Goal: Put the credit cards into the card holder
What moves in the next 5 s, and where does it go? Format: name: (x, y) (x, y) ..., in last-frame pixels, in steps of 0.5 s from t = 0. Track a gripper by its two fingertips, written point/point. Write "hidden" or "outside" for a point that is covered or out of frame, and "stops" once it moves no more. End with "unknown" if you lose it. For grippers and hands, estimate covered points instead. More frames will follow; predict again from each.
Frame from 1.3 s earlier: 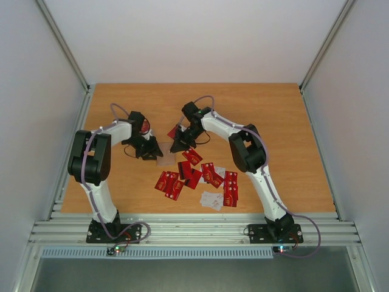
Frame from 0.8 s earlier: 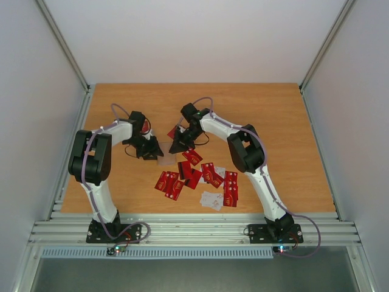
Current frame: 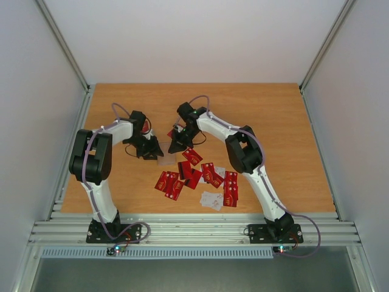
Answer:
robot's left gripper: (158, 158)/(163, 156) (158, 159)/(164, 156) (159, 159)/(164, 156) (158, 158)/(164, 155) (142, 129)/(160, 126) (118, 119)/(142, 120) (104, 139)/(130, 141) (106, 154)/(130, 153) (106, 141)/(128, 141) (105, 134)/(127, 134) (117, 130)/(137, 131)
robot's right gripper: (169, 153)/(170, 153) (169, 154)/(170, 154) (170, 154)/(170, 154) (168, 153)/(170, 153) (167, 123)/(184, 120) (219, 111)/(245, 108) (251, 121)/(281, 119) (249, 150)/(273, 146) (250, 142)/(273, 140) (254, 132)/(274, 131) (251, 134)/(270, 132)

